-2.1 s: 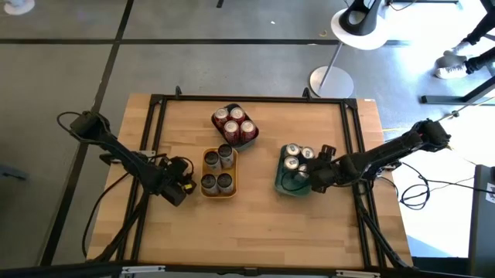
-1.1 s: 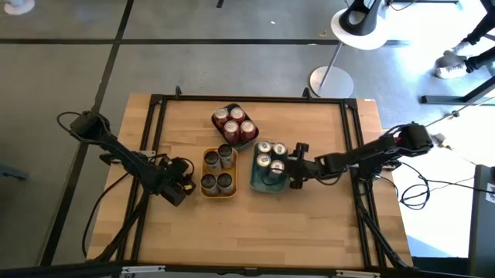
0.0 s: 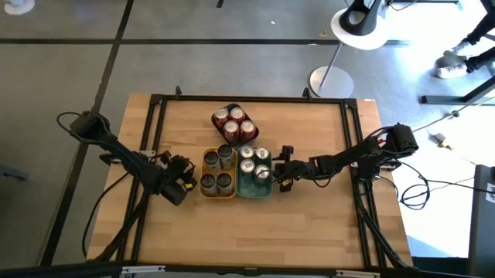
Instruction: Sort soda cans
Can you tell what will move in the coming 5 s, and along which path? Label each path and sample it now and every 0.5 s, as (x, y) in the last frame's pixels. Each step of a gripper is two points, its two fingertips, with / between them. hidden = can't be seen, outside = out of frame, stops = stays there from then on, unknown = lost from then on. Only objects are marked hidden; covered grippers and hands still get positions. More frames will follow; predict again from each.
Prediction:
dark gray tray with red cans: (235, 127) (235, 127) (235, 127) (235, 127) (235, 127) (235, 127) (236, 127) (237, 127) (243, 126) (258, 128) (273, 131)
robot's right gripper: (269, 173)/(270, 161) (273, 169)/(274, 157) (267, 133)/(274, 123) (262, 127)/(270, 121) (257, 131)/(265, 126) (257, 130)/(264, 126) (258, 130)/(264, 126) (261, 128)/(263, 127) (265, 126)/(265, 125) (285, 126)/(285, 126) (304, 133)/(304, 133)

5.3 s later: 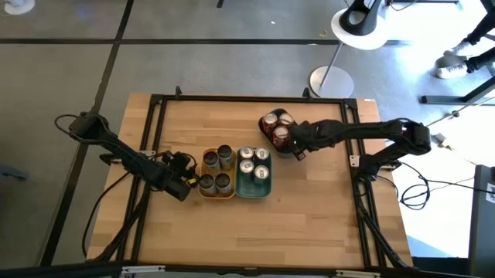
dark gray tray with red cans: (282, 133) (282, 133) (282, 133) (282, 133) (282, 133) (283, 134) (288, 139) (291, 148) (290, 159) (288, 169) (288, 171)
robot's right gripper: (309, 141)/(309, 141) (306, 155)/(307, 155) (287, 155)/(291, 151) (291, 155)/(292, 146) (294, 158)/(294, 149) (293, 156)/(293, 152) (289, 160)/(289, 160) (289, 175)/(289, 175) (289, 194)/(289, 194) (288, 197)/(288, 196) (283, 202)/(284, 197)

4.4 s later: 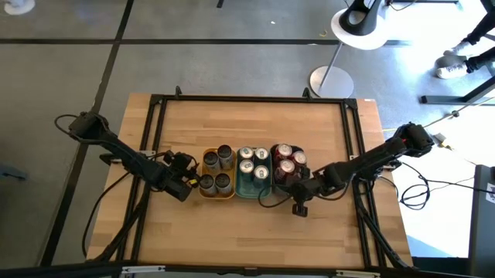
robot's left gripper: (194, 158)/(199, 164) (194, 159)/(199, 164) (194, 159)/(199, 164) (186, 157)/(191, 163) (191, 153)/(194, 159) (189, 139)/(189, 140) (190, 144)/(190, 144) (196, 149)/(196, 149) stops
robot's right gripper: (288, 196)/(288, 196) (285, 201)/(286, 197) (289, 199)/(290, 191) (284, 187)/(285, 179) (281, 177)/(281, 171) (287, 152)/(287, 152) (306, 148)/(306, 148) (312, 151)/(312, 150) (310, 154)/(310, 153) stops

